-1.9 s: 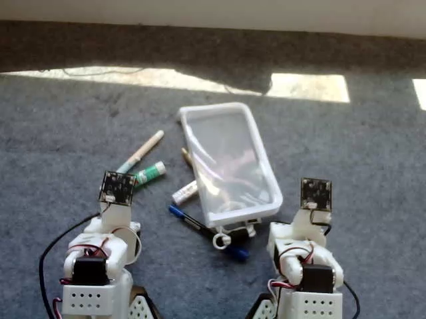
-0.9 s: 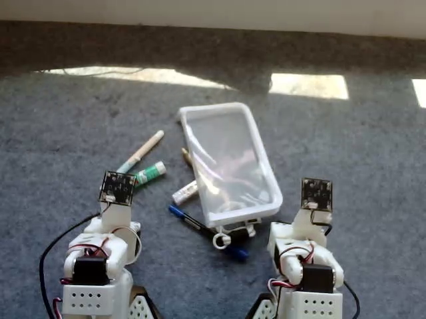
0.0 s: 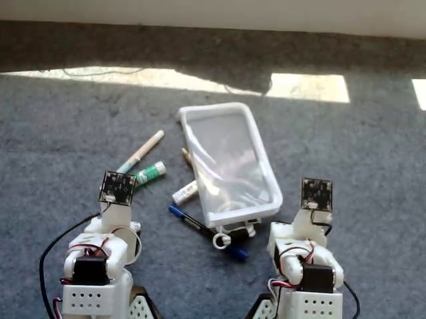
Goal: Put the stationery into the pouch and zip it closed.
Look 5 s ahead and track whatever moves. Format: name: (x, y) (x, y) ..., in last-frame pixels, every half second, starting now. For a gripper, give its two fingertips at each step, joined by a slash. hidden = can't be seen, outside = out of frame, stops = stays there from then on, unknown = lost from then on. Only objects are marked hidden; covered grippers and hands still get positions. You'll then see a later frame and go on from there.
translucent white zipper pouch: (230, 165) (230, 165) (230, 165) (230, 165) (230, 165) (230, 165) (230, 165) (230, 166) (231, 166) (231, 165) (232, 156)
right gripper: (286, 226)/(294, 227) (288, 225)/(296, 226) (308, 194)/(315, 193) (307, 198)/(316, 196) (257, 226)/(274, 217) (230, 245)/(253, 225) (228, 247)/(252, 225) (228, 246)/(251, 225) (232, 244)/(248, 227) (236, 240)/(245, 231) (224, 213)/(232, 206)

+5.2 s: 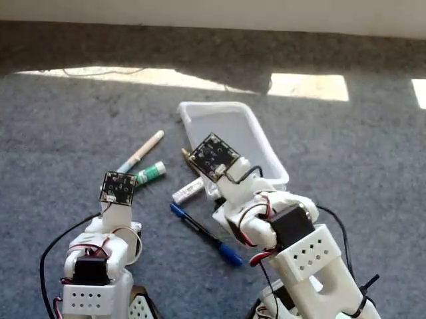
translucent white zipper pouch: (232, 152) (227, 152) (223, 152) (223, 151) (223, 150) (215, 150) (207, 149) (200, 149) (200, 148) (202, 150) (209, 154)
left gripper: (122, 225)/(130, 226) (115, 197)/(141, 196) (109, 169)/(152, 165) (142, 175)/(191, 184) (147, 179)/(194, 187) (145, 174)/(178, 179) (144, 169)/(163, 171) (142, 165)/(149, 165) (141, 166)/(148, 166) (142, 166)/(154, 168) (146, 167)/(168, 174)
right gripper: (218, 200)/(226, 194) (208, 194)/(216, 188) (198, 187)/(206, 181) (198, 188)/(206, 182) (198, 188)/(206, 182) (205, 191)/(212, 185) (212, 194)/(219, 188) (222, 195)/(230, 189) (250, 193)/(256, 187) (251, 196)/(257, 190) (240, 208)/(247, 201)

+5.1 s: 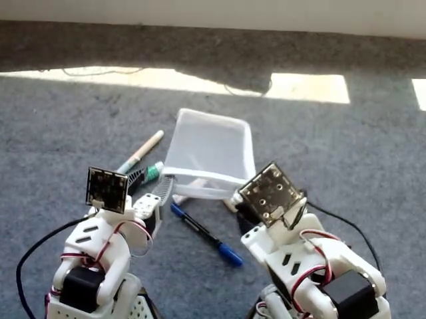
translucent white zipper pouch: (210, 155) (206, 161) (200, 165) (193, 166) (176, 161) (153, 153) (130, 145) (106, 147) (87, 151) stops
left gripper: (147, 167)/(171, 175) (148, 172)/(160, 178) (146, 171)/(151, 176) (140, 162)/(145, 167) (125, 156)/(130, 160) (105, 154)/(110, 155) (84, 151)/(91, 150) (64, 158)/(70, 156) (48, 166)/(54, 163) stops
right gripper: (238, 210)/(245, 203) (240, 214)/(252, 205) (242, 216)/(262, 201) (245, 215)/(279, 190) (246, 211)/(285, 185) (246, 206)/(284, 184) (247, 200)/(283, 184) (238, 194)/(272, 179) (223, 184)/(253, 171) (196, 169)/(221, 158) (190, 168)/(213, 157)

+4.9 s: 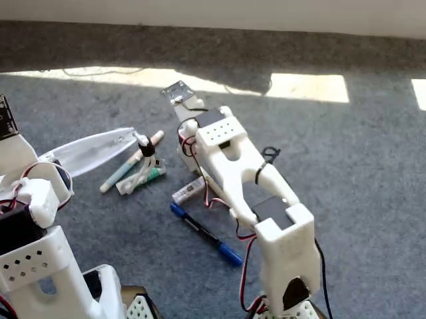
translucent white zipper pouch: (88, 153) (88, 153) (88, 153) (103, 148) (121, 146) (126, 147) stops
beige pen with metal clip: (210, 181) (210, 181) (217, 182) (228, 179) (240, 175) (242, 158) (213, 148) (171, 144) (144, 121) (128, 121) (129, 131)
left gripper: (49, 167)/(55, 164) (49, 167)/(55, 164) (49, 167)/(55, 164) (62, 159)/(69, 157) (78, 154)/(84, 153) (82, 154)/(89, 152) stops
right gripper: (190, 168)/(214, 157) (190, 168)/(210, 157) (200, 164)/(212, 157) (215, 154)/(222, 151) (227, 143)/(234, 140) (234, 116)/(243, 114) (204, 109)/(218, 105) (154, 116)/(174, 107) (123, 97)/(144, 86) (107, 98)/(126, 88) (114, 115)/(130, 105)

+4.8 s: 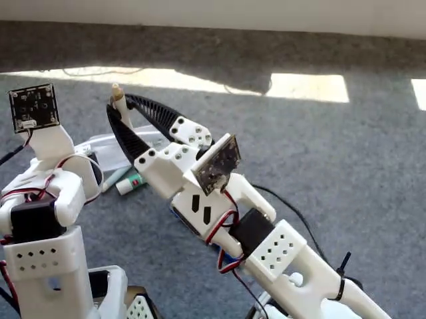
translucent white zipper pouch: (126, 147) (127, 147) (128, 148) (127, 148) (125, 148) (97, 148) (81, 150) stops
beige pen with metal clip: (128, 126) (131, 138) (134, 150) (136, 149) (136, 148) (108, 147) (95, 146) stops
left gripper: (82, 154)/(89, 152) (82, 154)/(89, 152) (82, 154)/(89, 152) (82, 154)/(89, 152) (80, 154)/(87, 153) (56, 161)/(62, 159) (43, 165)/(49, 163) stops
right gripper: (108, 106)/(125, 96) (122, 130)/(136, 119) (136, 153)/(148, 142) (141, 156)/(156, 139) (160, 162)/(174, 146) (180, 166)/(195, 153) (190, 163)/(208, 155) (188, 177)/(213, 171) (188, 179)/(212, 177) (186, 181)/(210, 181) (184, 183)/(208, 184)

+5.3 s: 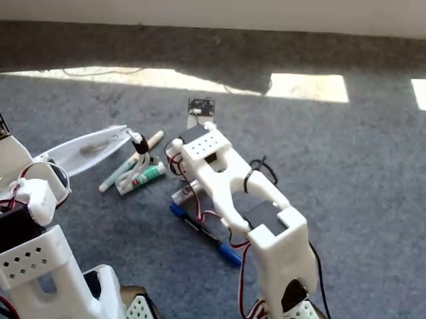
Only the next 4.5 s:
translucent white zipper pouch: (81, 150) (81, 150) (81, 150) (81, 150) (81, 150) (81, 150) (81, 150) (82, 152) (59, 151) (42, 150)
beige pen with metal clip: (95, 146) (95, 146) (95, 146) (95, 146) (95, 146) (95, 146) (95, 146) (96, 147) (70, 147) (49, 148)
white eraser: (188, 191) (182, 194) (183, 196) (184, 198) (184, 197) (184, 200) stops
left gripper: (43, 166)/(49, 163) (43, 166)/(49, 163) (43, 166)/(49, 163) (43, 166)/(49, 163) (43, 166)/(49, 163) (43, 166)/(49, 163) (43, 166)/(49, 163) (44, 168)/(50, 165) (23, 171)/(29, 167) (9, 174)/(14, 170)
right gripper: (183, 184)/(206, 186) (184, 181)/(202, 184) (184, 181)/(202, 184) (181, 187)/(199, 190) (180, 188)/(197, 193) (180, 191)/(196, 196) (181, 192)/(196, 197) (184, 194)/(198, 198) (185, 197)/(202, 193) (178, 217)/(195, 205)

